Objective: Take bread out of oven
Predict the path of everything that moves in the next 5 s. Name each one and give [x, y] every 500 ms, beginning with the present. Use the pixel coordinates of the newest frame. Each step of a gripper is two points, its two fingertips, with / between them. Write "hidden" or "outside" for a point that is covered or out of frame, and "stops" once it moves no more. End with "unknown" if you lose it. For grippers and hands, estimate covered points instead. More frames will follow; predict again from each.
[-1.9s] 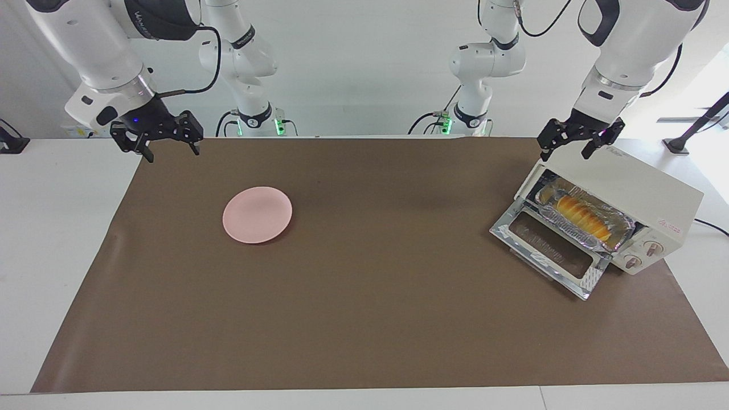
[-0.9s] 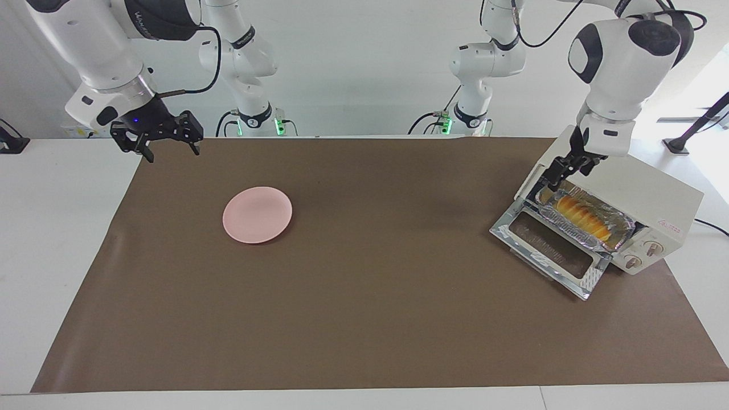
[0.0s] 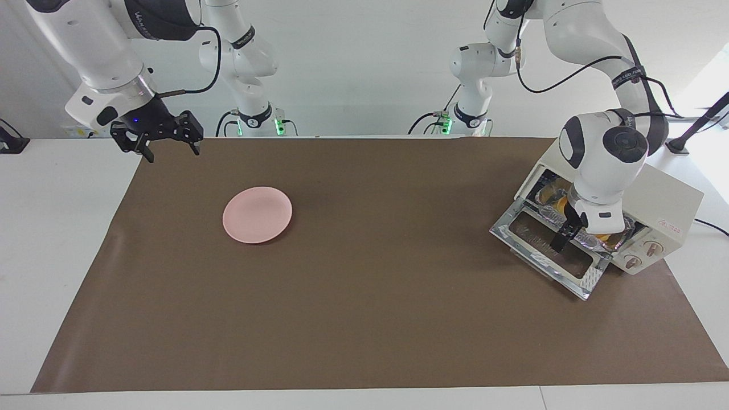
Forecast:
foil tray: [582, 214] [582, 214] [582, 214] [582, 214] [585, 222] [512, 243] [446, 254] [425, 256] stops
yellow ridged bread: [583, 218] [583, 218] [583, 218] [583, 218] [587, 226] [510, 249] [444, 260] [425, 262] stops
robot's left gripper: [560, 249]/[579, 227] [561, 248]/[580, 226] [568, 244]/[589, 221] [558, 242]/[574, 221] [561, 230]/[562, 229] [500, 250]/[501, 250] [413, 245]/[414, 245] [404, 248]/[406, 249] [432, 247]/[462, 248] [529, 189]/[565, 181] [547, 164]/[583, 157]
robot's right gripper: [153, 159]/[196, 152] [153, 159]/[196, 152] [153, 159]/[196, 152] [153, 159]/[196, 152] [153, 159]/[196, 152] [153, 159]/[196, 152] [153, 159]/[196, 152] [153, 159]/[196, 152] [154, 158]/[196, 152] [152, 152]/[195, 146] [204, 163]/[244, 161]

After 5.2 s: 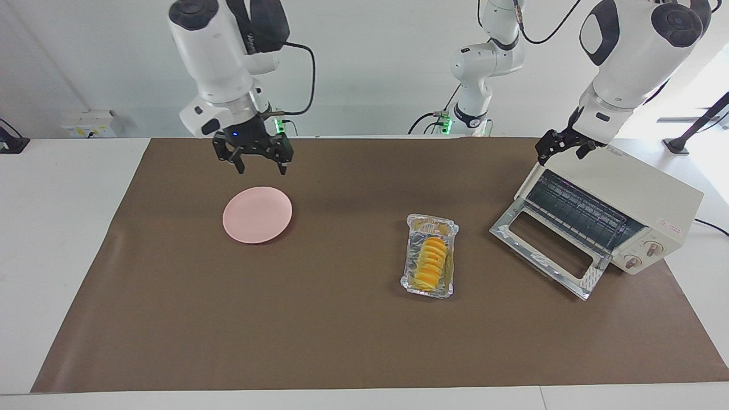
foil tray: [429, 256] [429, 256] [429, 256] [429, 256] [429, 256] [428, 257] [415, 261] [370, 275] [294, 304] [270, 314] [265, 314]
yellow ridged bread: [429, 263] [429, 263] [429, 263] [429, 263] [429, 263] [428, 264] [415, 268] [370, 282] [296, 309] [273, 319] [271, 319]
robot's right gripper: [245, 171]/[283, 172] [332, 198]/[366, 204] [369, 228]/[401, 237] [381, 242]/[413, 250] [383, 245]/[413, 251] [399, 248]/[409, 250] [398, 254]/[398, 254] [347, 265]/[348, 265] [259, 299]/[259, 299] [241, 312]/[242, 312] [230, 300]/[254, 294]

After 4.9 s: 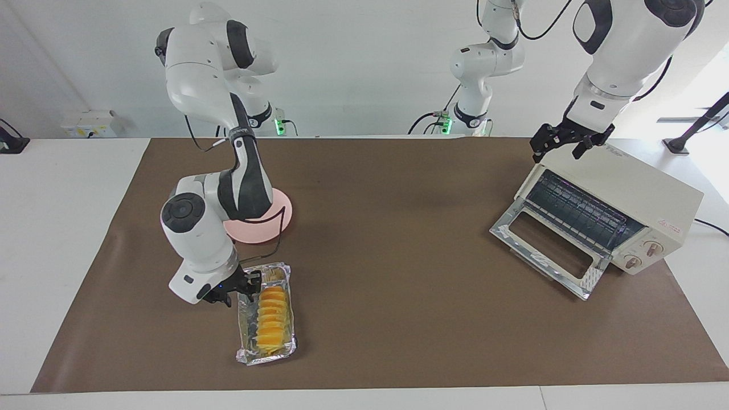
yellow ridged bread: [271, 319] [271, 319] [271, 320] [271, 320] [257, 288] [253, 237] [256, 202] [262, 208] stops
robot's right gripper: [230, 302]/[252, 297] [248, 299]/[270, 293] [254, 308]/[280, 301] [264, 308]/[274, 306] [255, 276]/[258, 275] [252, 208]/[256, 207] [255, 188]/[258, 188] [262, 198]/[265, 198] [253, 198]/[272, 194] [220, 177]/[255, 170] [183, 153]/[223, 144]

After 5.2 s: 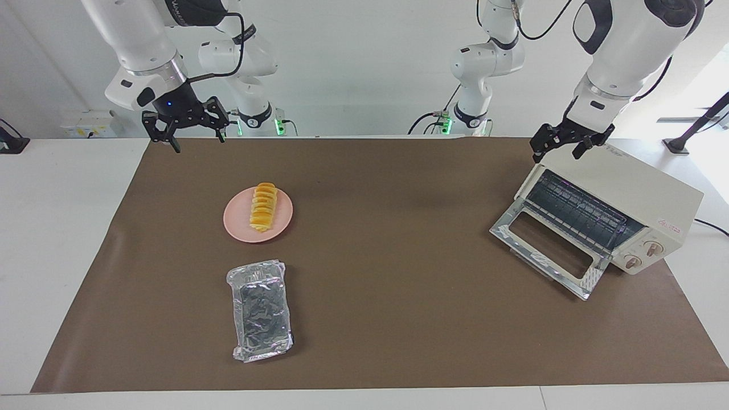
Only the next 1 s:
robot's right gripper: [179, 151]/[219, 142] [173, 161]/[213, 156] [165, 155]/[206, 150]

